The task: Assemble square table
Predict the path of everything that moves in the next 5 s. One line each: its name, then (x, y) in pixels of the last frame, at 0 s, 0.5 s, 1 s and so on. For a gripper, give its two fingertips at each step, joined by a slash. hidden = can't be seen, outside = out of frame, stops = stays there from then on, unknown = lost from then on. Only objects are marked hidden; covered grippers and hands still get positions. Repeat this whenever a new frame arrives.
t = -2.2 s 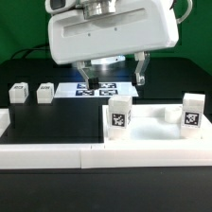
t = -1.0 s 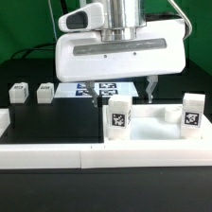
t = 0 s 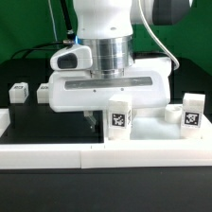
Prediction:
white square tabletop: (155, 125) (156, 125) (154, 125) (143, 124) (122, 119) (107, 117) (112, 119) (113, 120) (126, 120) (121, 120) (122, 119)
white tagged table leg: (120, 117) (121, 117) (119, 117) (111, 115) (111, 110) (118, 107) (138, 107) (142, 104) hidden hidden hidden
white tagged table leg: (193, 115) (194, 115) (192, 115) (180, 112) (162, 98) (147, 92) (150, 90) (139, 88) hidden hidden hidden
gripper: (100, 131)/(123, 130) (105, 131)/(108, 131) (105, 131)/(108, 131) (86, 129)/(89, 128) (83, 129)/(85, 128) (76, 130)/(78, 129) (99, 136)/(100, 135) (116, 137)/(116, 135) (135, 137)/(134, 136) (130, 138)/(128, 137) (159, 137)/(156, 135)

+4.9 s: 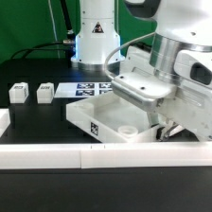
white square tabletop: (124, 119) (111, 122) (106, 124) (135, 123) (138, 125) (140, 122) (139, 125) (136, 125) stops
white tagged table leg: hidden hidden (142, 96) (158, 95) (159, 96) (169, 95) (165, 97) stops
white tagged table leg: hidden (102, 86) (85, 91) (99, 92) (101, 95) (111, 88) (105, 96) stops
gripper: (160, 137)/(158, 135) (157, 135)/(154, 134) (154, 133)/(151, 133) (178, 131)/(175, 131) (178, 131)/(175, 131) (183, 132)/(180, 131) (181, 132)/(174, 130) (182, 134)/(148, 125) (182, 135)/(146, 125) (183, 129)/(147, 118) (167, 84)/(131, 67)

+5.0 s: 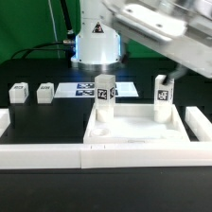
gripper: (167, 84)/(131, 67) (102, 71)/(74, 50) (96, 74)/(77, 52) (56, 81)/(58, 62) (49, 81)/(62, 65) (26, 80)/(54, 72) (24, 82)/(54, 78) (26, 82)/(56, 81) (27, 84)/(57, 82) (34, 88)/(62, 86) (33, 91)/(60, 88)

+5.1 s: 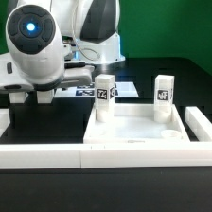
white tagged table leg: (46, 93) (49, 93) (49, 93) (41, 67) (44, 66) (65, 69) (90, 73) (114, 77) (140, 85) (179, 99) (177, 101)
gripper: (33, 91)/(61, 88) (41, 90)/(54, 89) (42, 91)/(54, 89) (35, 67)/(48, 64) (35, 65)/(49, 63) (60, 48)/(77, 47) (62, 58)/(79, 57) (127, 70)/(146, 69) (122, 72)/(140, 72) (171, 90)/(189, 88) (166, 91)/(184, 90)

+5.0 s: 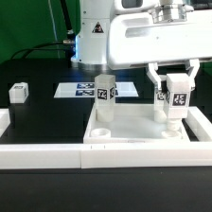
white square tabletop: (136, 125) (135, 124) (136, 124) (138, 124) (138, 124) (138, 124) (138, 124) (138, 124) (139, 124) (139, 124) (144, 125)
white tagged table leg: (164, 97) (162, 96) (163, 96) (166, 96) (166, 96) (166, 96) (166, 96) (166, 96) (166, 96) (168, 96) (169, 97)
white tagged table leg: (105, 96) (104, 96) (105, 96) (108, 96) (108, 96) (108, 96) (108, 96) (108, 96) (108, 96) (109, 95) (110, 96)
white tagged table leg: (177, 101) (176, 107) (176, 113) (176, 114) (176, 114) (176, 114) (176, 114) (176, 114) (174, 114) (175, 115) (181, 116)
gripper: (166, 91)/(184, 90) (164, 98)/(182, 97) (165, 106)/(182, 105) (164, 107)/(185, 105) (155, 108)/(194, 105) (152, 98)/(192, 94) (153, 100)/(194, 95) (152, 110)/(194, 104) (163, 108)/(184, 106) (165, 107)/(184, 110) (178, 107)/(191, 113)

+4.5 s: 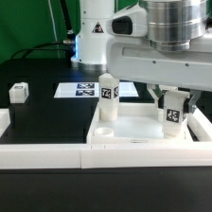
white square tabletop: (139, 124) (144, 125) (148, 125) (150, 126) (150, 126) (151, 126) (153, 126) (154, 126) stops
white tagged table leg: (168, 96) (169, 97) (170, 97) (171, 97) (171, 97) (172, 97) (173, 97) (175, 97) stops
white tagged table leg: (109, 95) (110, 96) (112, 97) (112, 98) (112, 98) (113, 98) (114, 98) (116, 98) stops
white tagged table leg: (175, 115) (181, 116) (186, 116) (190, 116) (190, 116) (189, 116) (191, 116) (193, 116) stops
gripper: (165, 107)/(184, 110) (178, 107)/(191, 113) (180, 104)/(194, 116) (171, 104)/(207, 114) (168, 109)/outside (175, 109)/(205, 110) (182, 108)/(200, 111) (187, 107)/(195, 113) (184, 106)/(202, 115) (176, 107)/outside (174, 110)/outside

